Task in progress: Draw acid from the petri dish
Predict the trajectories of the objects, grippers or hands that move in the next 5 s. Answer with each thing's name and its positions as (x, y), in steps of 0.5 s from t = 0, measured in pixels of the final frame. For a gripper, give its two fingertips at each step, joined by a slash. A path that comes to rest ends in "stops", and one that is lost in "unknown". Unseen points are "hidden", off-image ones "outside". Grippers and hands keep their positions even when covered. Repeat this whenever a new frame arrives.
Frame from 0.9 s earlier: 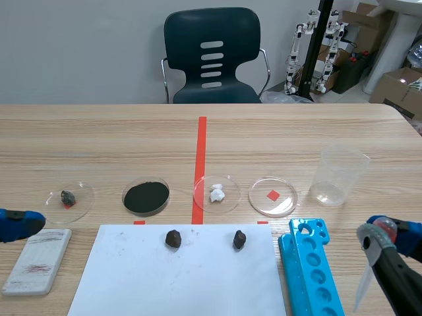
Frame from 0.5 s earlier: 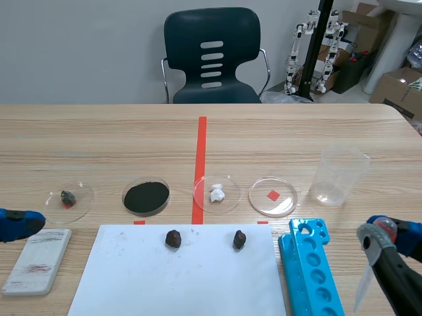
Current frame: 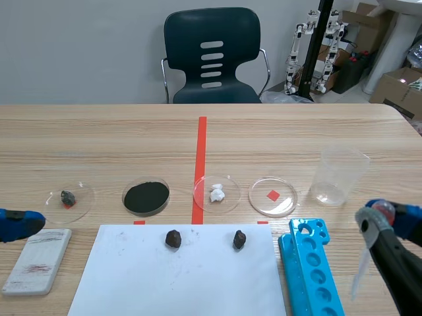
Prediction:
clear plastic dropper with red band: (371, 242) (351, 149) (326, 115) (294, 122) (273, 140) (272, 156) (273, 161) (274, 165) stops
robot's right gripper: (373, 217)/(379, 213) (354, 115)/(360, 111) (333, 83)/(338, 82) (281, 95)/(285, 94) (265, 119)/(268, 117) (268, 131)/(272, 130) (265, 138)/(269, 136) (273, 142)/(276, 141) (272, 147)/(276, 146) stops

